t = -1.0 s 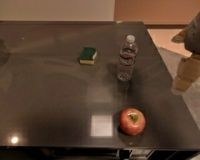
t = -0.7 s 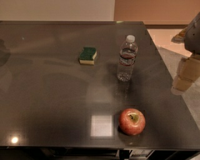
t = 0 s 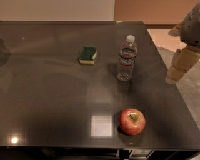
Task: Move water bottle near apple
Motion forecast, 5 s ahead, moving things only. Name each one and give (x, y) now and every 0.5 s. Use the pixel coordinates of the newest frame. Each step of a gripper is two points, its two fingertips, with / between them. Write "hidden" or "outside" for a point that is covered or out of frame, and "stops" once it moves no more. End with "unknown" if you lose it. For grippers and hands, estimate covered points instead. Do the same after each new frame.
clear plastic water bottle: (127, 60) (127, 60) (127, 60) (127, 60) (127, 60) (127, 59) (127, 58) (131, 58) (135, 58) (139, 62) (141, 68)
robot gripper: (170, 81)/(170, 33) (162, 72)/(165, 29) (152, 67)/(157, 30) (142, 68)/(148, 33) (132, 69)/(139, 36) (128, 66)/(134, 38) (123, 60)/(128, 45) (128, 59)/(131, 44) (133, 58)/(134, 44) (139, 64)/(137, 47) (142, 70)/(137, 53)

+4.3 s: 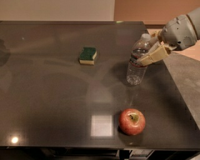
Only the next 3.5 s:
clear plastic water bottle: (139, 60) (140, 66) (141, 71) (142, 76) (141, 78) (140, 81) (139, 82) (138, 82)
robot gripper: (138, 62)/(137, 46) (141, 68)/(137, 51) (144, 75)/(137, 56) (145, 80)/(136, 61) (144, 83)/(135, 64) (143, 85)/(133, 67) (142, 87)/(131, 69) (142, 88)/(130, 69)

